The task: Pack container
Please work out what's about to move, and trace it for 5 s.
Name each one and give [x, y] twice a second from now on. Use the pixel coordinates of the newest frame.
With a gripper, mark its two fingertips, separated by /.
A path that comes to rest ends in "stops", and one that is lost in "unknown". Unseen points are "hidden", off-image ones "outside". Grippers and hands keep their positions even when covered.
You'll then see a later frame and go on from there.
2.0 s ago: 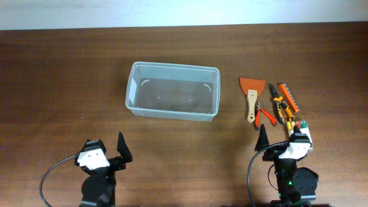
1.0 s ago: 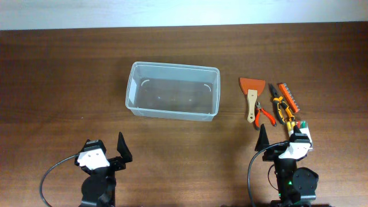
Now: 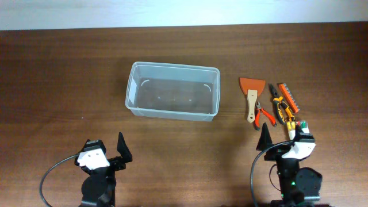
robot's right gripper: [265, 124]/[295, 126] [273, 112]/[308, 113] [252, 109]/[279, 108] [244, 110]/[269, 109] [246, 105]/[263, 105] [249, 110]/[265, 114] [260, 118]/[280, 116] [262, 113]/[278, 105] [258, 117]/[272, 108] [264, 117]/[278, 110] [263, 117]/[276, 110]

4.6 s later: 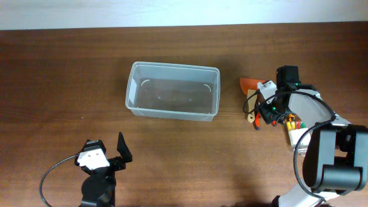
small red-handled cutters: [265, 116] [264, 116] [264, 116] [263, 116] [263, 115] [260, 97] [232, 77] [195, 89] [189, 99] [185, 104] [185, 104]
robot's right gripper: [263, 117]/[278, 109] [262, 118]/[276, 110] [260, 117]/[269, 111] [260, 118]/[268, 113] [265, 115]/[265, 115] [271, 96]/[272, 96] [230, 70]/[230, 69] [195, 80]/[195, 80] [190, 96]/[190, 91] [191, 90]/[203, 72] [240, 68]/[269, 67]

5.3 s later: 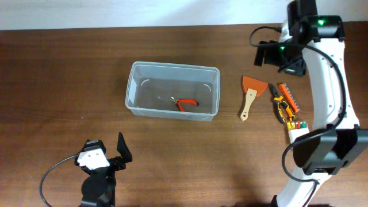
orange scraper with wooden handle: [252, 95] [252, 95] [252, 95] [252, 95] [252, 95] [252, 96] [254, 89] [255, 49] [198, 53] [167, 74] [167, 87]
robot's right gripper: [255, 64]/[283, 71] [247, 92]/[265, 101] [244, 103]/[260, 110] [240, 103]/[256, 109] [240, 103]/[256, 108] [242, 106]/[254, 111] [246, 109]/[250, 111] [253, 67]/[255, 67] [205, 61]/[207, 59] [183, 80]/[183, 77] [182, 100]/[183, 92]

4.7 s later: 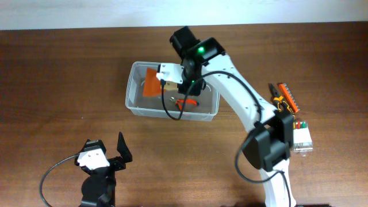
orange scraper with wooden handle: [166, 85] [167, 89] [169, 94] [171, 99] stops
robot's right gripper: [183, 90]/[183, 88] [181, 104]/[182, 88] [210, 93]/[226, 73] [266, 77]/[291, 72] [297, 94]/[324, 92] [278, 109]/[299, 106] [271, 111]/[289, 103] [269, 115]/[284, 109] [268, 116]/[283, 111] [269, 115]/[280, 112] [273, 115]/[277, 114]

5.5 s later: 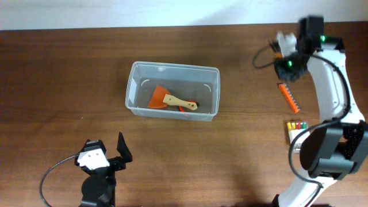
yellow and black long-nose pliers: [282, 58] [200, 45] [177, 71] [172, 95] stops
orange bit holder strip: [289, 98] hidden hidden [289, 98] hidden [289, 98] [289, 98] [289, 98] [288, 98] [285, 99] [280, 93]
robot's right gripper: [279, 72]/[282, 71] [204, 57]/[205, 56] [178, 89]/[178, 88] [178, 104]/[181, 90] [220, 97]/[238, 79] [292, 83]/[316, 78] [294, 92]/[312, 89] [286, 103]/[302, 99] [283, 102]/[292, 100] [279, 101]/[285, 99] [282, 99]/[286, 98]

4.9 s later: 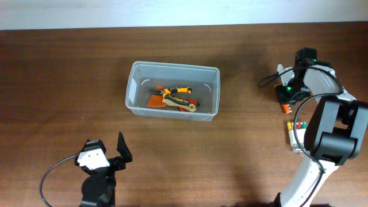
orange bit holder strip: [283, 99] [267, 71] [219, 68] [177, 88] [175, 94] [178, 93] stops
robot's right gripper: [281, 101]/[285, 100] [280, 72]/[284, 71] [212, 69]/[215, 66] [173, 86]/[175, 82] [175, 104]/[184, 83] [226, 93]/[245, 74] [284, 91]/[314, 92] [300, 115]/[334, 120] [292, 131]/[323, 132] [289, 133]/[317, 132] [284, 139]/[311, 139]

